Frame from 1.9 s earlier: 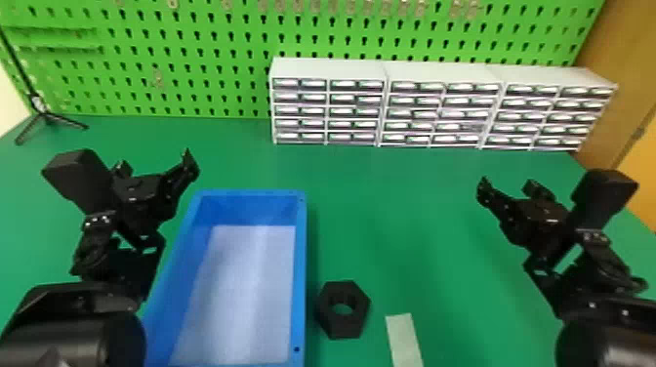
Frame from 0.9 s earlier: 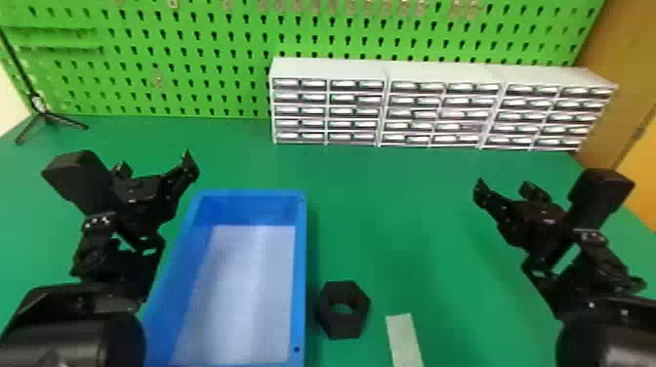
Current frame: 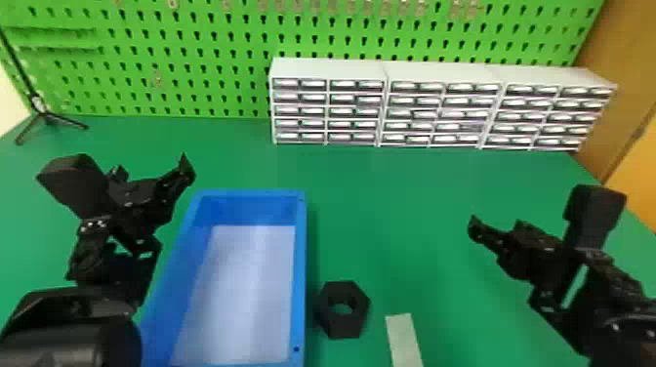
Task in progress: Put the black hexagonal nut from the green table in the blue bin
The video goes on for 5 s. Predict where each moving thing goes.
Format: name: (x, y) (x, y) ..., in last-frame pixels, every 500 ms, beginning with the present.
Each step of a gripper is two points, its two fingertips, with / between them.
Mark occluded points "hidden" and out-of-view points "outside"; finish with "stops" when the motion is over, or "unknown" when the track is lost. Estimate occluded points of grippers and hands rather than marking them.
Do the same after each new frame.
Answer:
robot's right gripper: (473, 217)/(513, 222) (446, 247)/(486, 248) (428, 281)/(468, 276) (426, 300)/(465, 290) (416, 303)/(452, 287) (412, 307)/(447, 289) (410, 309)/(444, 290) stops

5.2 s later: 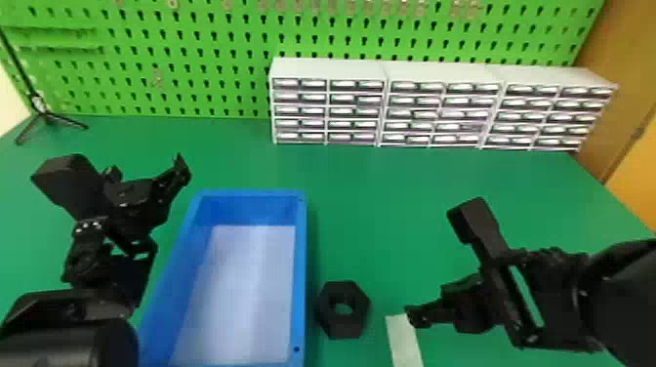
robot's right gripper: (407, 312)/(440, 293) (410, 298)/(445, 283) (394, 292)/(429, 278) (374, 290)/(407, 275) (350, 282)/(379, 266) (346, 288)/(375, 269) (348, 293)/(376, 275) (349, 295)/(376, 276) (350, 298)/(377, 278) (353, 305)/(379, 285) (355, 305)/(376, 288)

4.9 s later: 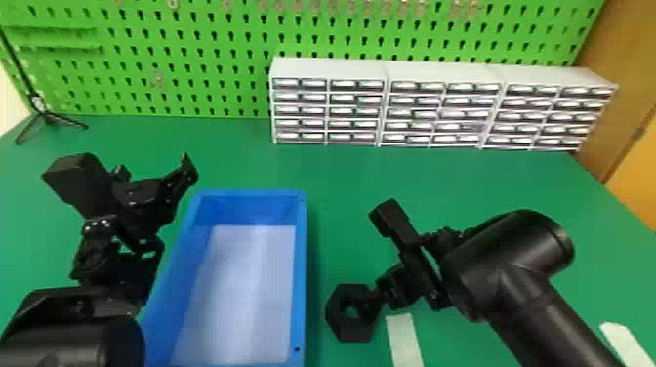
black hexagonal nut: (353, 313) (359, 304) (359, 304) (388, 270) (417, 236) (421, 182) (385, 139) (305, 152) (255, 174) (232, 193) (229, 244)
robot's right gripper: (354, 306)/(379, 286) (361, 300)/(370, 293) (361, 301)/(371, 293) (383, 274)/(392, 267) (419, 235)/(429, 229) (433, 174)/(445, 170) (400, 126)/(413, 123) (303, 141)/(315, 134) (259, 164)/(271, 155) (236, 182)/(248, 171) (231, 192)/(257, 170)

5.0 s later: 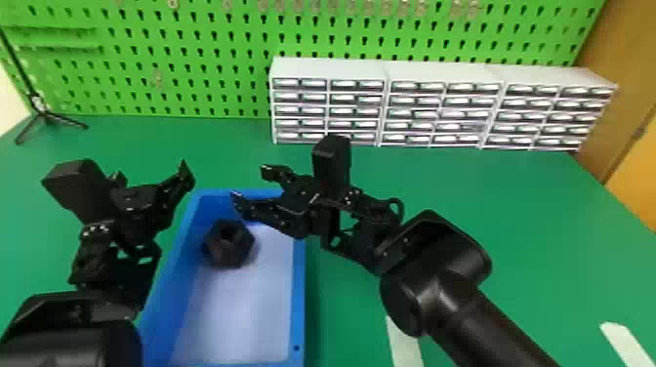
robot's right gripper: (231, 192)/(257, 170) (249, 187)/(275, 167) (327, 178)/(354, 164) (397, 175)/(427, 166) (433, 179)/(465, 175) (459, 184)/(492, 182) (475, 181)/(508, 180) stops

